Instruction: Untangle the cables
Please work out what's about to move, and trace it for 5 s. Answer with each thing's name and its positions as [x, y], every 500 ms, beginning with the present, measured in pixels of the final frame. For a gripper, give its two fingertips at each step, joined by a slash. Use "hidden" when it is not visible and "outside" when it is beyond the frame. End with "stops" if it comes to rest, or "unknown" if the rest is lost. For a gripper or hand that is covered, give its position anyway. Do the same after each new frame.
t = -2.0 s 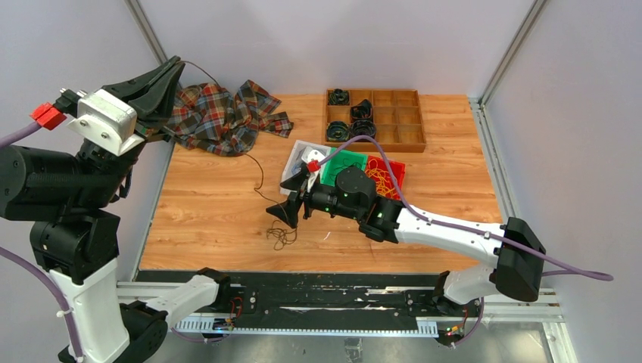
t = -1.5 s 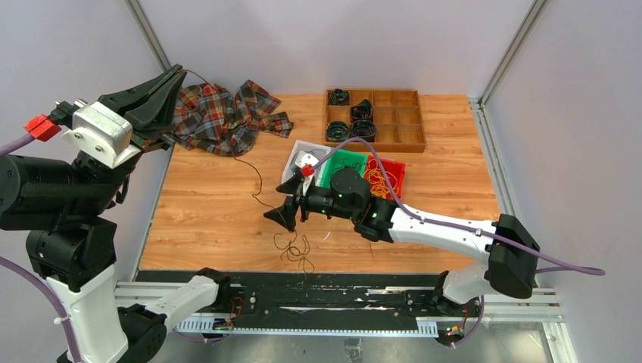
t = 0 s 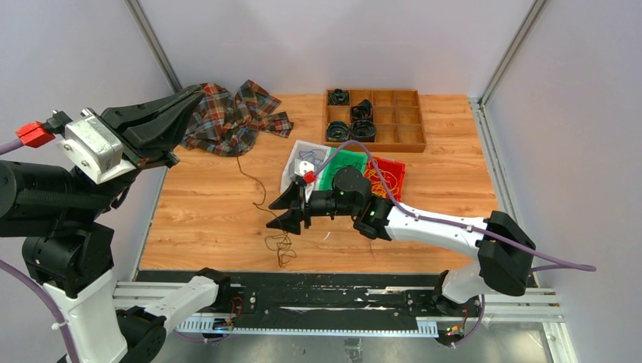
thin dark cable: [257, 185] [239, 183] [255, 186] [270, 194] [282, 210] [282, 215] [279, 211] [272, 195] [265, 179] [267, 163] [291, 148]
thin dark cable: [281, 248] [252, 227] [277, 238] [285, 235] [291, 236] [292, 238] [282, 241] [281, 242] stops
robot's left gripper: [204, 86]/[204, 86] [202, 87]/[202, 87] [202, 86]/[202, 86] [222, 137]/[241, 150] [259, 189]/[269, 218] [272, 194]/[278, 207] [274, 192]/[277, 197] [276, 185]/[276, 185] [267, 155]/[267, 155] [246, 115]/[246, 115] [288, 126]/[288, 126]
robot's right gripper: [266, 225]/[268, 208] [271, 225]/[277, 199] [263, 209]/[264, 206] [273, 200]/[273, 199] [279, 206]/[279, 205] [277, 208]/[278, 208] [271, 207]/[271, 207] [266, 213]/[268, 208] [267, 220]/[267, 219] [279, 229]/[283, 222] [327, 176]/[336, 170]

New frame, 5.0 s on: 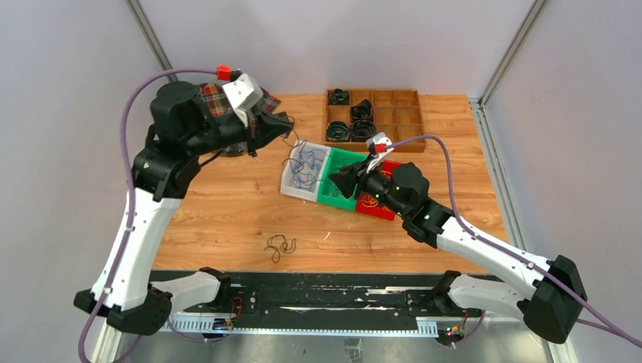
thin dark cable: [293, 146] [321, 133] [340, 127] [343, 158] [344, 176] stops
thin dark cable: [280, 246] [280, 246] [280, 246] [280, 246] [280, 246] [280, 246] [280, 246] [280, 246] [280, 246] [280, 241] [281, 224]
robot's left gripper: [291, 126]/[291, 126] [328, 120]/[328, 120] [340, 123]/[340, 123] [347, 145]/[347, 145] [343, 165]/[343, 165] [340, 156]/[346, 174] [275, 113]/[294, 139] [209, 147]/[236, 161] [210, 158]/[236, 172] [208, 168]/[234, 184] [204, 169]/[230, 186]
robot's right gripper: [330, 175]/[338, 169] [356, 172]/[363, 170] [369, 176]/[376, 175] [381, 180]/[387, 180] [391, 180]/[397, 180] [390, 174]/[400, 173] [321, 202]/[335, 190] [288, 239]/[298, 227] [290, 237]/[299, 227] [273, 244]/[283, 231] [278, 236]/[279, 235]

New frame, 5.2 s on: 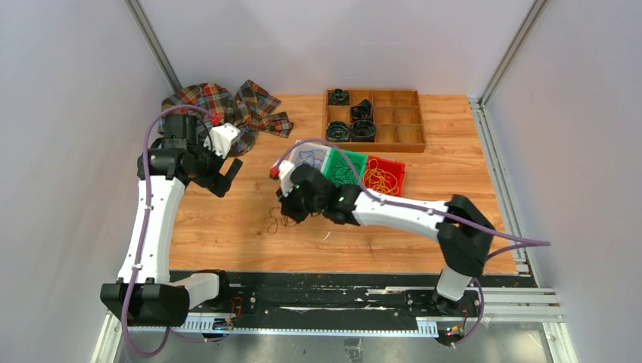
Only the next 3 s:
thin dark cable: [281, 219] [340, 186] stops
robot's left gripper: [203, 170]/[229, 187] [203, 173]/[229, 190] [203, 171]/[230, 187] [223, 179]/[249, 189] [232, 176]/[258, 184] [229, 175]/[255, 180] [229, 174]/[255, 179]
robot's right gripper: [283, 211]/[284, 211] [342, 168]/[342, 168] [337, 171]/[353, 162] [404, 153]/[430, 154] [453, 187]/[478, 198] [429, 189]/[455, 192] [429, 183]/[455, 186]

